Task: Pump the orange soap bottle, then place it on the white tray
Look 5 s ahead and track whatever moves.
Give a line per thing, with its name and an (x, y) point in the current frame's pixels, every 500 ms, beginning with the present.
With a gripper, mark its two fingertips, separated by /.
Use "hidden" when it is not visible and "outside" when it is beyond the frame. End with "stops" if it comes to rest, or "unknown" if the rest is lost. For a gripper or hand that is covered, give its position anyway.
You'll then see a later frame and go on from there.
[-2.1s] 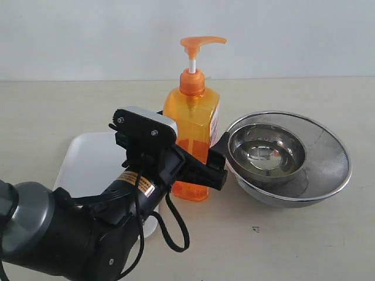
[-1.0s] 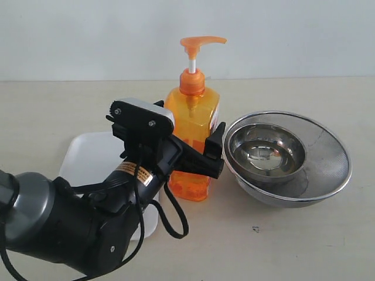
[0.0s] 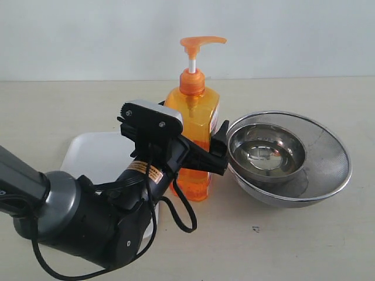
orange soap pump bottle: (192, 133) (191, 132) (189, 131) (197, 132) (195, 119) (190, 114) (187, 119) (183, 123) (184, 127) stops
robot's left gripper: (169, 103)/(224, 122) (166, 99)/(221, 116) (175, 102)/(213, 114) (187, 102)/(225, 119) (184, 87)/(222, 108) (183, 80)/(220, 104) (178, 88)/(214, 112) (173, 93)/(208, 117) (174, 96)/(208, 120) (179, 99)/(212, 125) (179, 99)/(212, 125)

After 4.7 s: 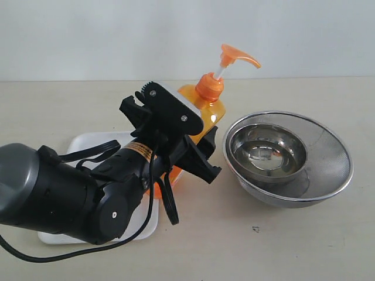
orange soap pump bottle: (185, 129) (185, 129) (185, 129) (186, 129) (188, 128) (191, 127) (192, 127) (193, 127) (192, 125) stops
robot's left gripper: (179, 99)/(212, 125) (179, 99)/(212, 125) (179, 99)/(212, 124) (180, 99)/(213, 125) (186, 96)/(219, 122) (186, 97)/(219, 123) (186, 98)/(219, 124) (189, 95)/(222, 120) (184, 96)/(216, 122) (187, 95)/(218, 121) (187, 95)/(218, 121)
robot's right gripper: outside outside outside (348, 26)/outside (289, 45)/(348, 40) (291, 34)/(350, 29) (325, 29)/(325, 29) (308, 52)/(308, 52) (295, 35)/(296, 35) (284, 43)/(284, 43) (273, 38)/(273, 38)

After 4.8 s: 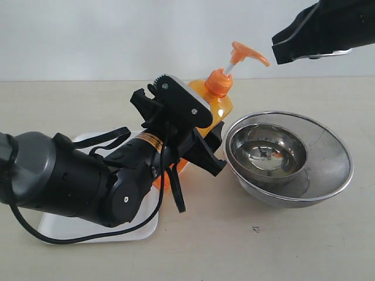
robot's right gripper: (275, 39)/(275, 39) (270, 34)/(270, 34) (265, 39)/(265, 39) (254, 55)/(254, 55) (262, 30)/(262, 30) (259, 46)/(259, 46) (254, 68)/(254, 68) (264, 65)/(264, 65) (265, 63)/(265, 63) (253, 74)/(253, 74) (258, 62)/(258, 62)

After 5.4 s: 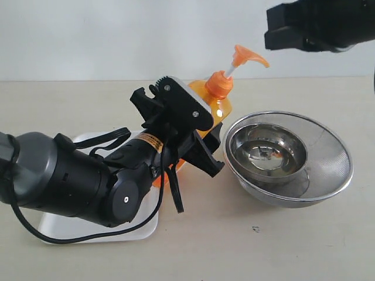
orange soap pump bottle: (191, 123) (192, 124) (194, 125) (194, 125) (189, 123) (185, 122) (180, 121) (184, 122) (188, 124) (192, 125) (193, 124)
white rectangular tray: (105, 186) (105, 186) (105, 186) (105, 186) (103, 186) (100, 185) (94, 184) stops
robot's right gripper: (266, 38)/(266, 38) (261, 21)/(261, 21) (253, 33)/(254, 33) (247, 45)/(247, 45) (241, 54)/(242, 54) (228, 58)/(228, 58) (225, 65)/(225, 65) (228, 59)/(228, 59) (238, 36)/(238, 36) (255, 25)/(255, 25) (253, 31)/(253, 31)

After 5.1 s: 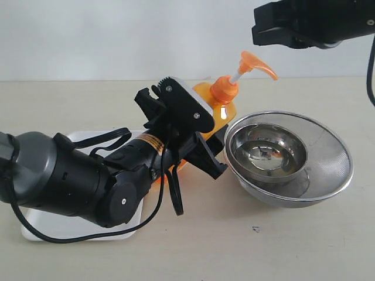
robot's right gripper: (253, 32)/(253, 32) (245, 52)/(245, 52) (242, 56)/(242, 56) (238, 62)/(238, 62) (238, 62)/(238, 62) (249, 44)/(250, 44) outside (337, 12)/(337, 12) outside outside outside

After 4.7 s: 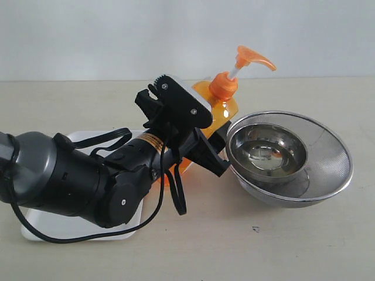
orange soap pump bottle: (195, 123) (195, 122) (196, 123) (192, 124) (188, 122) (185, 121) stops
robot's left gripper: (194, 95)/(225, 120) (193, 94)/(225, 120) (191, 94)/(225, 115) (178, 96)/(214, 106) (168, 97)/(205, 102) stops

